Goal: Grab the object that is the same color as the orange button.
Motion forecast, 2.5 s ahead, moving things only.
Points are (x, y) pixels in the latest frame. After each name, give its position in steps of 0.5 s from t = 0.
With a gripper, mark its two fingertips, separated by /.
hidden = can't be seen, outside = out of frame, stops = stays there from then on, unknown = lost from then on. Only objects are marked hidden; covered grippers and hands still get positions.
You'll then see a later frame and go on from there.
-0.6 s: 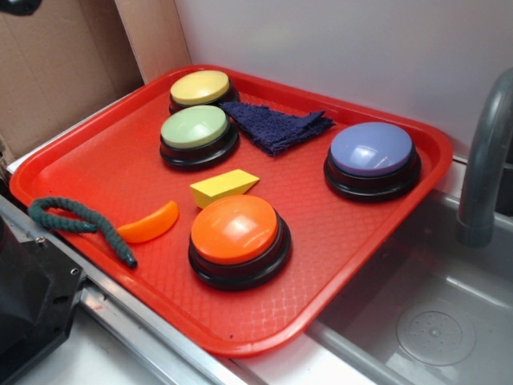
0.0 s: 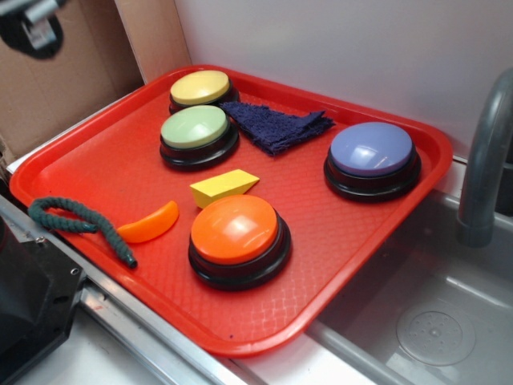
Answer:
orange plastic fruit slice: (150, 224) (150, 224) (150, 224) (150, 223) (147, 219) (138, 217)
robot's right gripper: (9, 30)/(47, 45) (90, 129)/(115, 159) (128, 176)/(151, 211) (147, 201)/(169, 238) (153, 209)/(168, 233) (151, 209)/(164, 228)

